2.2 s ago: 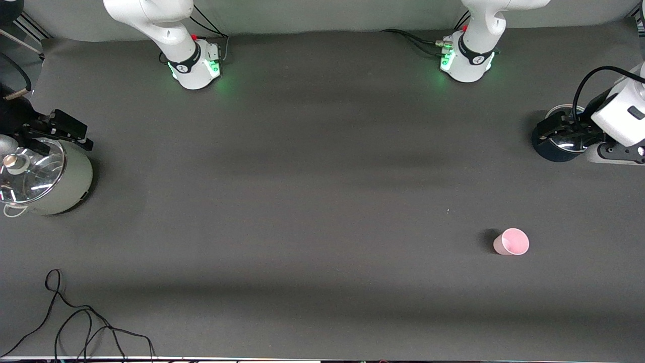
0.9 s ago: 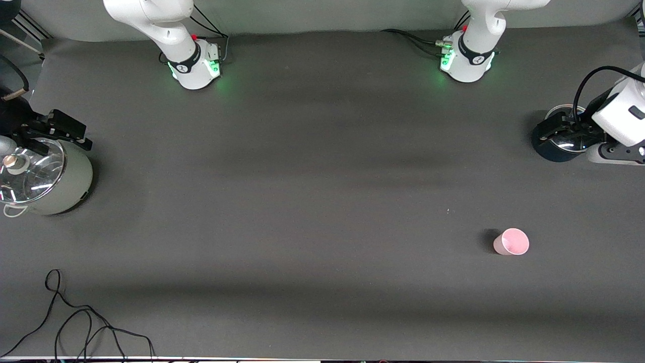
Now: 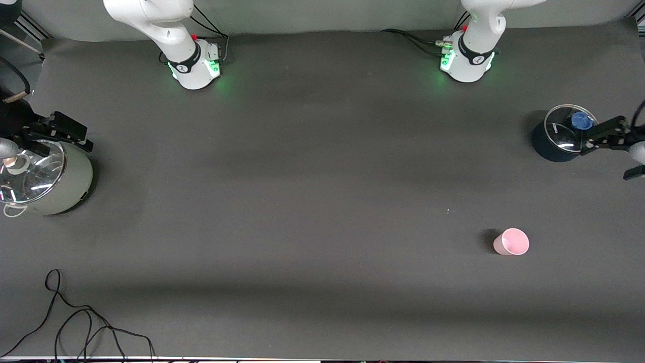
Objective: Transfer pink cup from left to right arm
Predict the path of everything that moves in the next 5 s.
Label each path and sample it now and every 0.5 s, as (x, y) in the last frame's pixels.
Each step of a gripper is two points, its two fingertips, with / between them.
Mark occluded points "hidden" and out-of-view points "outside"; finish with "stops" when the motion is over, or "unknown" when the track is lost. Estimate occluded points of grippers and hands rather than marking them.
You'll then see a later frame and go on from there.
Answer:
robot's left gripper: (583, 152)/(623, 175) (598, 173)/(621, 204) (575, 195)/(587, 227) (544, 216)/(559, 245) (526, 222)/(541, 249) (519, 223)/(534, 249) (516, 225)/(530, 251) (504, 229)/(518, 255) (496, 234)/(510, 260) (497, 235)/(511, 260) (499, 240)/(509, 258)

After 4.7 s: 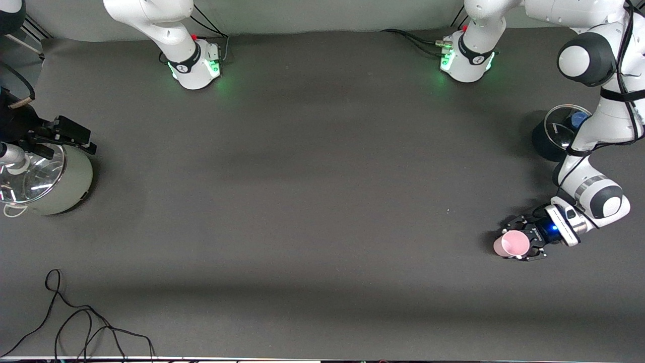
pink cup: (512, 244) (520, 247) (535, 246) (517, 235) (464, 209) (408, 177) (365, 155) (360, 156) (354, 157) stops
robot's left gripper: (497, 239)/(507, 258) (504, 242)/(514, 260) (518, 239)/(529, 259) (498, 228)/(511, 249) (443, 202)/(459, 224) (378, 168)/(395, 188) (349, 150)/(365, 170) (340, 154)/(356, 174) stops
robot's right gripper: (54, 155)/(93, 151) (54, 155)/(93, 151) (54, 155)/(93, 151) (54, 155)/(93, 151) (55, 155)/(94, 151) (63, 160)/(101, 156) (82, 158)/(116, 154) (157, 137)/(189, 140) (229, 154)/(257, 167) (293, 147)/(318, 166) (319, 155)/(341, 177)

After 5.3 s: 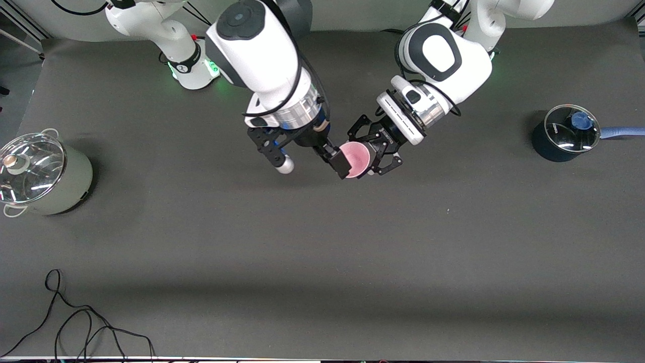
pink cup: (352, 159) (351, 159) (346, 158) (331, 154) (313, 151) (265, 151) (182, 160) (139, 178) (149, 186) (160, 193) (168, 199)
robot's left gripper: (341, 157)/(356, 177) (341, 157)/(357, 177) (338, 156)/(353, 176) (333, 152)/(348, 172) (333, 151)/(350, 174) (344, 156)/(367, 184) (384, 178)/(407, 208) (442, 169)/(456, 202) (506, 142)/(514, 174) (532, 135)/(552, 161) (547, 131)/(582, 148)
robot's right gripper: (321, 154)/(343, 176) (317, 141)/(345, 159) (318, 144)/(339, 156) (330, 151)/(332, 153) (325, 151)/(328, 152) (262, 145)/(265, 146) (160, 161)/(163, 161) (125, 184)/(128, 183) (134, 191)/(136, 191) (151, 196)/(153, 196) (159, 200)/(161, 200)

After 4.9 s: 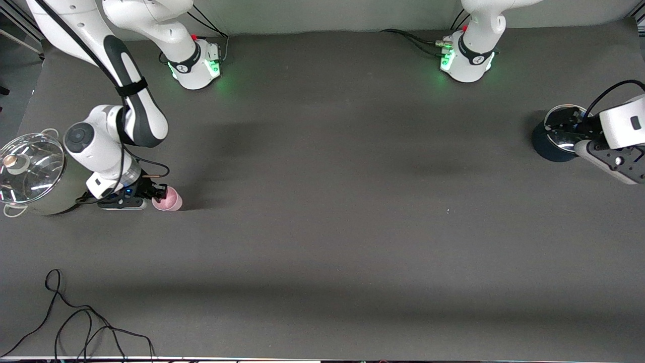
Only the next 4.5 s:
robot's left gripper: (543, 131)/(575, 151) (544, 132)/(584, 140) (542, 136)/(586, 138) (548, 140)/(592, 143) (550, 141)/(594, 144) (550, 142)/(595, 145) (547, 142)/(591, 146) stops
robot's right gripper: (157, 201)/(159, 201) (158, 201)/(166, 201) (140, 193)/(165, 193) (110, 177)/(138, 175) (68, 154)/(102, 152) (68, 153)/(105, 150) (77, 155)/(114, 151) (77, 155)/(117, 150) (63, 156)/(104, 152) (52, 149)/(92, 146)

